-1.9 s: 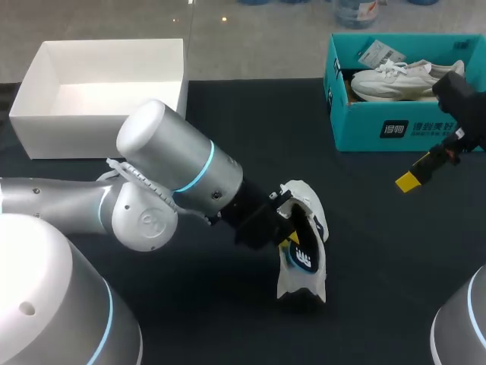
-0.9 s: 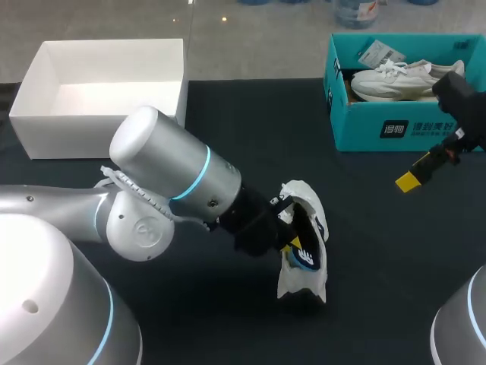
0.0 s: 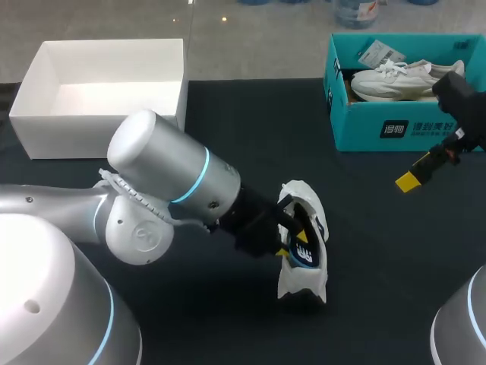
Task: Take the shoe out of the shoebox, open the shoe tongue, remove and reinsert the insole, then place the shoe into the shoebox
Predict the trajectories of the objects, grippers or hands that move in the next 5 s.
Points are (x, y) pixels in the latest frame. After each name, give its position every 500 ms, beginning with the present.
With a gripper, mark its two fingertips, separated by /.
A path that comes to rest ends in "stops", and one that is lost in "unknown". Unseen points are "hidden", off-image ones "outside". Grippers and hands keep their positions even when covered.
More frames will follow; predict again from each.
robot's left gripper: (304, 240)/(292, 251) (298, 250)/(297, 251) (295, 250)/(293, 251) (303, 242)/(287, 252) (310, 233)/(272, 254) (311, 229)/(271, 248) (294, 241)/(276, 247) (282, 257)/(281, 257) (288, 261)/(287, 262) (297, 251)/(296, 251) (297, 267)/(296, 267)

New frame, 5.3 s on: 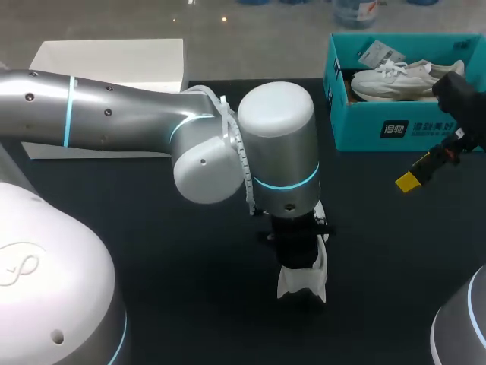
robot's left gripper: (302, 263)/(301, 263) (302, 271)/(301, 272) (304, 272)/(303, 272) (307, 257)/(306, 257) (297, 265)/(297, 265) (305, 250)/(304, 250) (304, 230)/(303, 230) (312, 235)/(289, 234) (322, 234)/(281, 234) (324, 210)/(282, 211) (313, 189)/(291, 190)
robot's right gripper: (401, 188)/(416, 172) (401, 188)/(416, 172) (409, 184)/(424, 168) (417, 186)/(432, 169) stops

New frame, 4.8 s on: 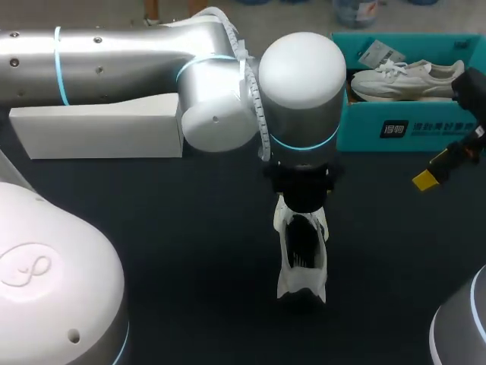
robot's left gripper: (321, 191)/(286, 192) (299, 207)/(295, 207) (287, 218)/(287, 218) (287, 211)/(266, 222) (284, 216)/(250, 240) (275, 239)/(257, 274) (268, 237)/(263, 275) (279, 243)/(274, 282) (301, 260)/(299, 300) (308, 269)/(308, 308) (303, 281)/(303, 294)

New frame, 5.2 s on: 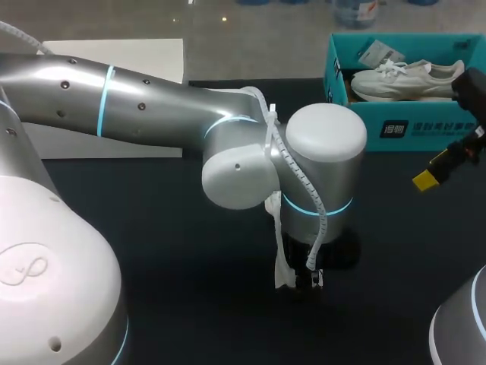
white sneaker with black logo: (295, 230) (293, 215) (289, 204) (276, 186) (234, 133) (191, 106) (185, 104) (152, 90) (118, 81) (96, 79) (95, 77)
robot's left gripper: (302, 285)/(302, 290) (302, 272)/(302, 277) (290, 256)/(290, 262) (285, 251)/(285, 256) (240, 177)/(239, 180) (198, 145)/(198, 149) (197, 149)/(197, 153) (156, 123)/(156, 126) (111, 102)/(112, 105) (104, 102)/(104, 105) (104, 102)/(104, 104)

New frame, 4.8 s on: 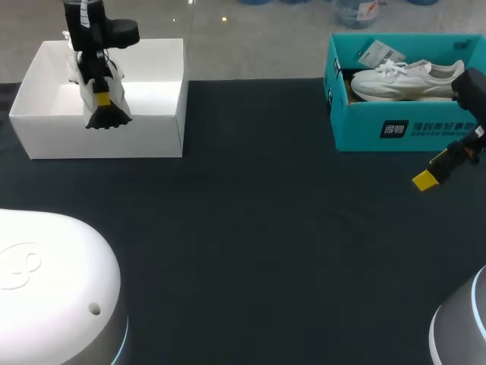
white sneaker with black logo: (98, 79) (91, 75) (92, 76) (99, 79) (104, 89) (96, 86) (90, 77) (100, 88) (102, 100) (104, 112) (105, 122)
robot's left gripper: (104, 102)/(104, 104) (86, 96)/(85, 99) (56, 96)/(52, 98) (40, 91)/(35, 92) (38, 93)/(32, 93) (23, 73)/(17, 72) (24, 61)/(19, 60) (37, 73)/(32, 72) (39, 88)/(34, 87) (45, 107)/(40, 106) (48, 118)/(43, 117)

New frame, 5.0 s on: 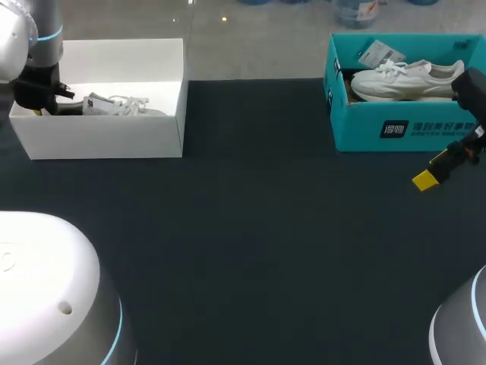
robot's left gripper: (48, 118)/(43, 117) (57, 118)/(38, 113) (65, 97)/(28, 91) (62, 85)/(22, 80) stops
robot's right gripper: (418, 186)/(433, 169) (418, 186)/(433, 169) (418, 186)/(433, 169) (418, 186)/(433, 169) (418, 186)/(433, 169) (445, 162)/(466, 149) (460, 119)/outside (443, 106)/(484, 98) (441, 106)/(482, 97) (458, 87)/outside (461, 67)/outside

